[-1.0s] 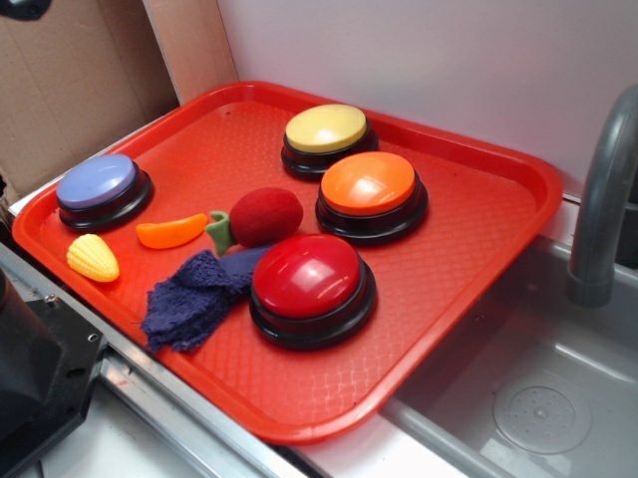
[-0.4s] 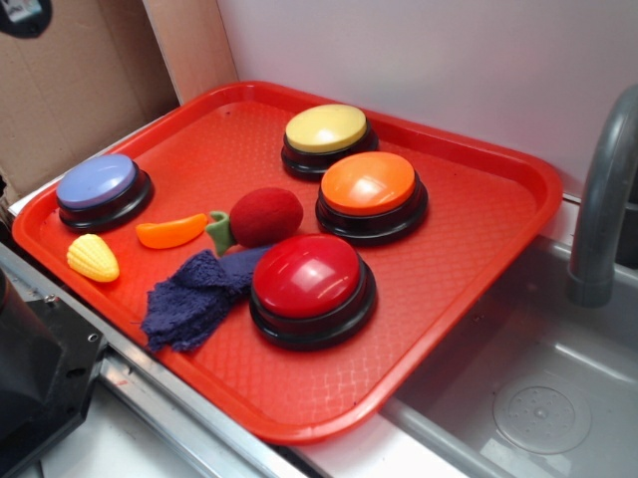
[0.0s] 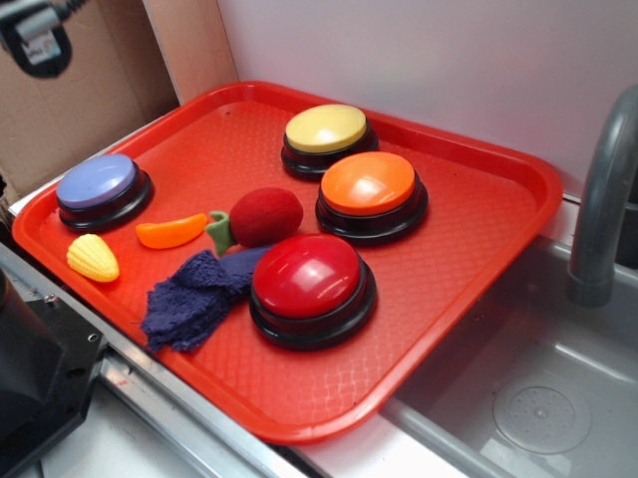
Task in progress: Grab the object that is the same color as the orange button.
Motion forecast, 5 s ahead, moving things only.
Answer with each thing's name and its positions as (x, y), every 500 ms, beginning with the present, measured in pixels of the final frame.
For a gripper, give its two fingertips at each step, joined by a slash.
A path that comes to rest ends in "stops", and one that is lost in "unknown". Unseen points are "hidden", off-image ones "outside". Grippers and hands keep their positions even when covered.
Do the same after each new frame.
orange toy carrot: (171, 232) (171, 232) (171, 232) (171, 232) (171, 232) (172, 233) (173, 234) (173, 234) (174, 232) (147, 198) (113, 126)
robot's right gripper: (31, 31)/(61, 61) (87, 79)/(100, 121) (125, 120)/(134, 168) (162, 168)/(165, 214) (186, 194)/(184, 242) (193, 216)/(187, 262) (192, 223)/(186, 267) (185, 230)/(183, 258) (186, 232)/(186, 256) (166, 199)/(173, 219) (138, 123)/(157, 137)

